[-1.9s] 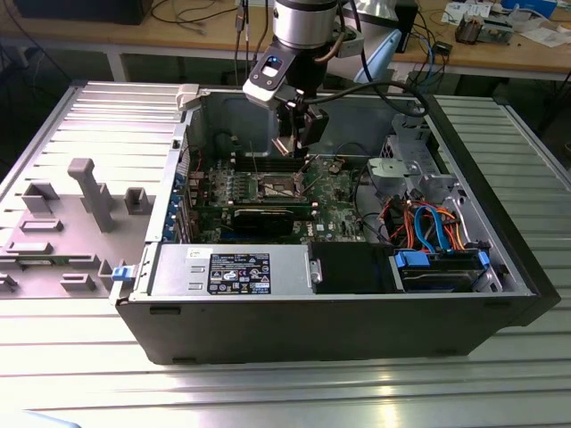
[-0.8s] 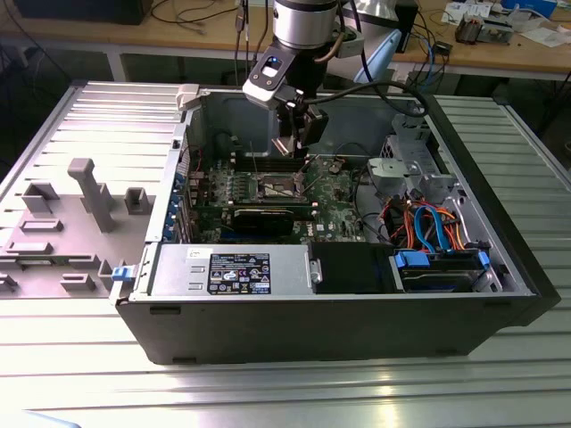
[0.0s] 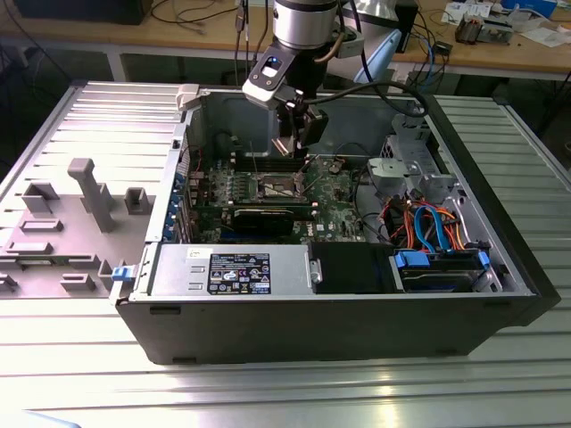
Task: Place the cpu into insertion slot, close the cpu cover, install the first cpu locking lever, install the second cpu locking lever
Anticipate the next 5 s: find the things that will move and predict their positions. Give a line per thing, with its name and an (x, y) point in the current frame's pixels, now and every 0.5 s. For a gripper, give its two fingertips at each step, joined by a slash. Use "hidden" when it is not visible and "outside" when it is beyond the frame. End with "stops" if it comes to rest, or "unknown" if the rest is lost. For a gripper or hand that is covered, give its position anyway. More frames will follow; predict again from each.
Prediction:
silver CPU chip: (287, 144) (287, 144) (287, 144) (287, 144) (287, 145) (287, 146) (287, 149) (287, 152) (287, 155) (287, 158) (285, 160)
gripper: (298, 156)/(286, 140) (298, 156)/(286, 140) (298, 157)/(286, 140) (297, 157)/(286, 140) (297, 157)/(287, 140) (296, 158)/(288, 140) (296, 160)/(288, 143) (294, 164)/(288, 147) (293, 167)/(289, 150) (292, 170)/(289, 153) (290, 173)/(288, 155)

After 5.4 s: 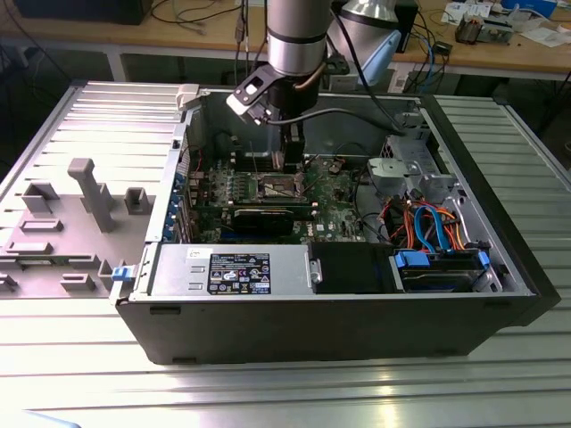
silver CPU chip: (285, 160) (283, 164) (282, 168) (281, 171) (280, 174) (279, 177) (278, 180) (277, 182) stops
gripper: (289, 172)/(287, 154) (287, 175)/(285, 157) (285, 180)/(283, 163) (284, 183)/(282, 166) (283, 185)/(281, 168) (282, 188)/(280, 171) (281, 190)/(280, 173) (280, 192)/(279, 175) stops

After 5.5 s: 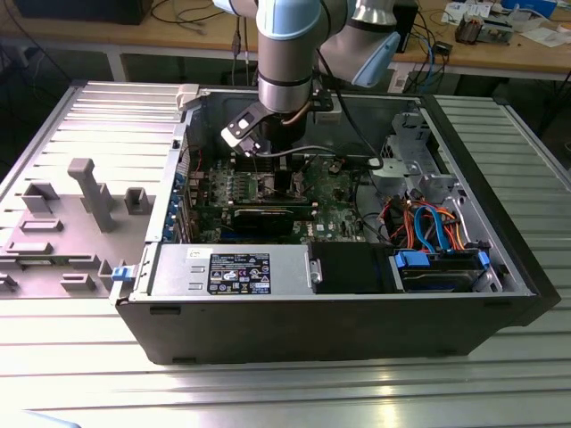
gripper: (280, 195)/(279, 177) (280, 196)/(279, 176) (280, 192)/(279, 172) (281, 189)/(280, 176) (281, 178)/(281, 178) (282, 170)/(282, 170) (282, 167)/(282, 166) (282, 160)/(282, 160) (283, 155)/(283, 155) stops

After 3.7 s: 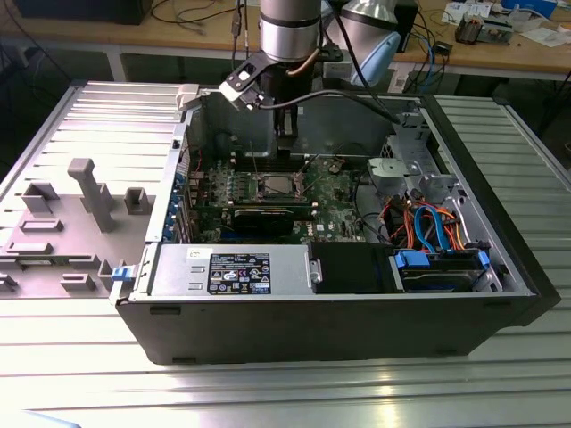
gripper: (283, 158)/(283, 158) (283, 155)/(283, 155) (283, 155)/(283, 155) (285, 156)/(285, 156) (292, 157)/(292, 156) (297, 157)/(297, 157) (301, 157)/(301, 157) (306, 157)/(306, 157) (310, 157)/(310, 157) (316, 158)/(316, 158) (323, 160)/(323, 159)

